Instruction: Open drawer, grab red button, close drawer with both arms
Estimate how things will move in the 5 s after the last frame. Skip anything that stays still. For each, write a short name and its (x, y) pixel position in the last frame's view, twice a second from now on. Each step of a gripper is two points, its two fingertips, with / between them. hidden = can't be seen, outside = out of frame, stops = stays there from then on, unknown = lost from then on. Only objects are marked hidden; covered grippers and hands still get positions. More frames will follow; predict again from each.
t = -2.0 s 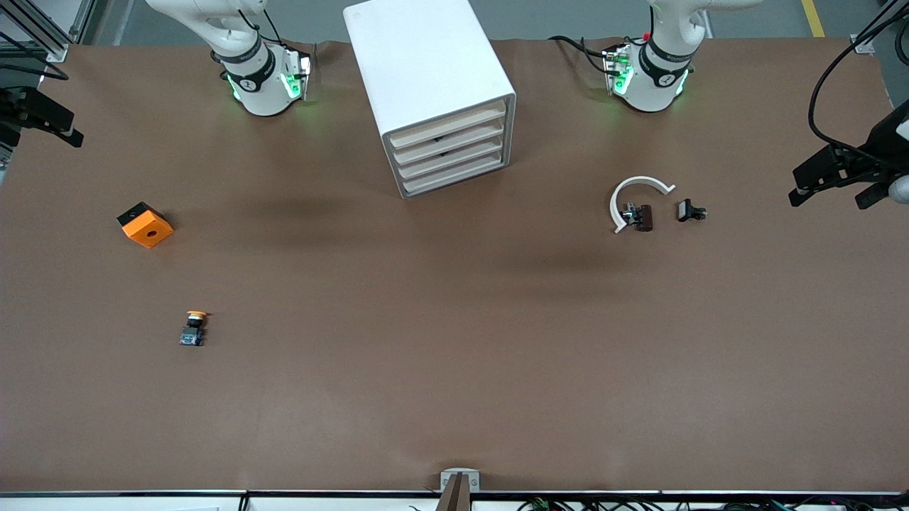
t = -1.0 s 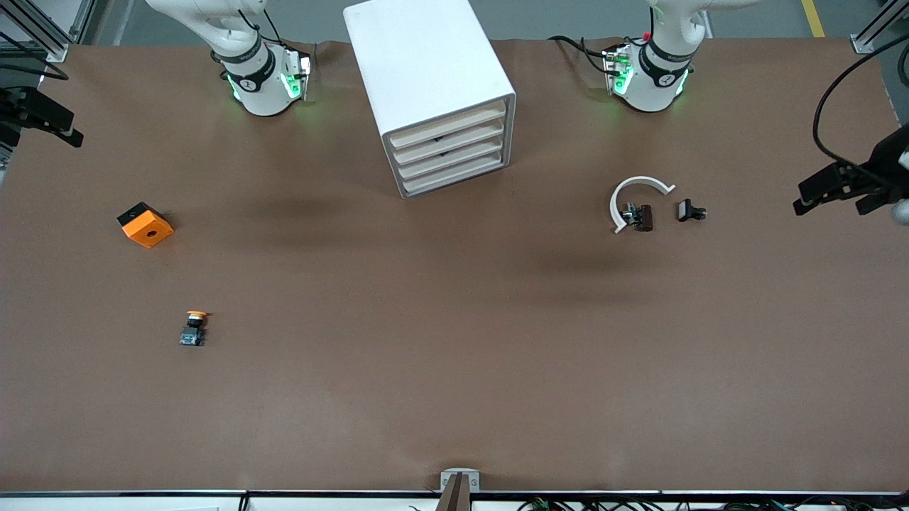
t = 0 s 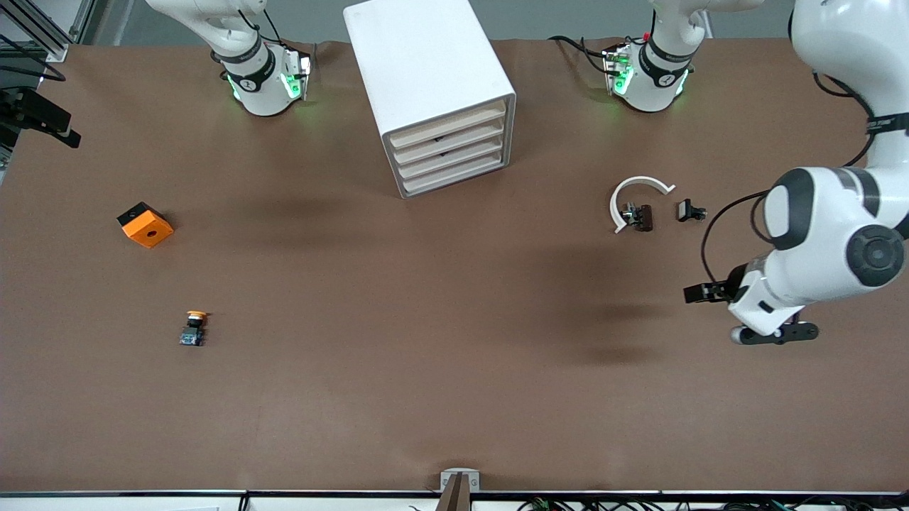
robot's left gripper: (688, 299)/(732, 294) (624, 299)/(661, 281) (571, 284)/(598, 254) (543, 274)/(556, 235) (524, 239)/(529, 203) (508, 211)/(509, 182) (488, 168)/(489, 145) (487, 144)/(487, 133) (484, 128)/(484, 117) (484, 122)/(484, 112) (484, 117)/(484, 113)
robot's right gripper: (18, 142)/(77, 143) (19, 142)/(77, 143) (38, 163)/(93, 164) (63, 207)/(115, 208) (50, 215)/(104, 217) (41, 218)/(95, 221) (43, 218)/(96, 220) (45, 218)/(98, 220) (52, 218)/(105, 222) (85, 215)/(133, 227) (96, 214)/(142, 227)

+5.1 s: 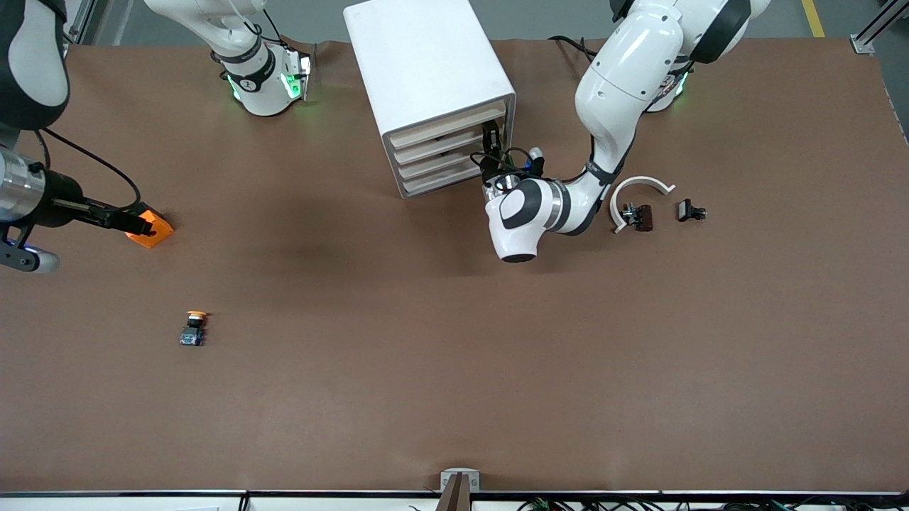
white drawer: (438, 109) (441, 120) (450, 144) (456, 162) stops
red push button: hidden hidden (459, 163) (463, 182) stops
robot's left gripper: (484, 116)/(484, 114) (488, 125)/(488, 123) (501, 163)/(501, 161) (506, 183)/(506, 180) (505, 186)/(506, 181) (505, 204)/(505, 182) (504, 215)/(509, 184) (522, 221)/(540, 182) (538, 242)/(568, 213) (552, 279)/(585, 256) (559, 313)/(595, 295)
robot's right gripper: (101, 214)/(147, 228) (152, 211)/(195, 234) (201, 229)/(238, 256) (296, 210)/(329, 241) (384, 187)/(418, 213) (414, 176)/(448, 200) (433, 177)/(466, 199) (438, 183)/(471, 205) (440, 183)/(473, 205) (441, 182)/(474, 202) (450, 186)/(464, 195)

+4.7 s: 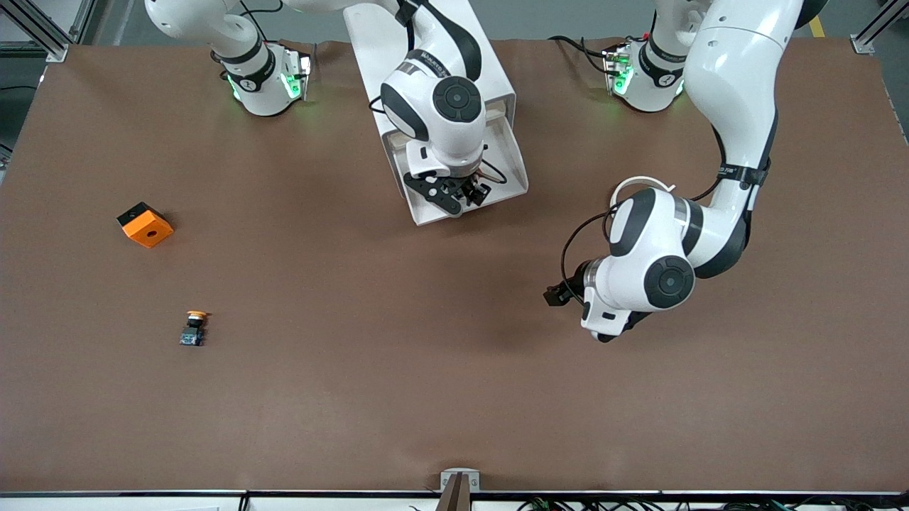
white drawer: (456, 162) (456, 162) (456, 162) (456, 162) (456, 162) (456, 162) (456, 162) (456, 162) (456, 161) (452, 151) (446, 135)
red push button: (463, 182) (463, 182) (424, 200) (308, 282) (252, 320) (238, 333) stops
robot's left gripper: (552, 290)/(585, 268) (561, 322)/(598, 306) (565, 328)/(604, 317) (561, 327)/(601, 316) (543, 312)/(584, 303) (523, 283)/(564, 275) (492, 257)/(531, 251) (478, 243)/(516, 236) (458, 225)/(496, 218) (448, 212)/(484, 202) (436, 194)/(472, 183)
robot's right gripper: (445, 185)/(470, 201) (446, 187)/(461, 197) (406, 210)/(422, 219) (288, 303)/(306, 308) (232, 340)/(251, 342) (224, 350)/(242, 351) (225, 345)/(242, 347) (225, 340)/(242, 342) (225, 340)/(242, 342) (211, 340)/(247, 343) (180, 326)/(223, 328)

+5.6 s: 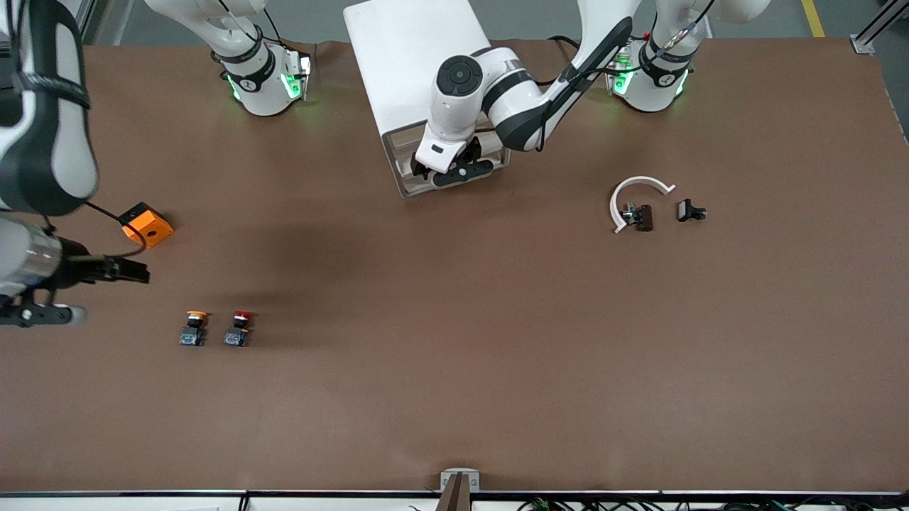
robot's left gripper: (425, 176)/(461, 166) (421, 168)/(456, 158) (420, 170)/(455, 159) (442, 228)/(478, 212) (526, 277)/(561, 257) (635, 273)/(678, 256) (703, 251)/(752, 240) (777, 211)/(830, 206) (796, 195)/(849, 192) (801, 187)/(858, 186) (801, 178)/(862, 178)
robot's right gripper: (96, 279)/(146, 278) (48, 254)/(101, 254) (16, 221)/(73, 222) outside/(54, 217) (44, 215)/(96, 224) (25, 202)/(79, 215) (3, 173)/(58, 187) outside/(51, 156) (3, 146)/(59, 158) (17, 139)/(72, 147) (14, 145)/(72, 148)

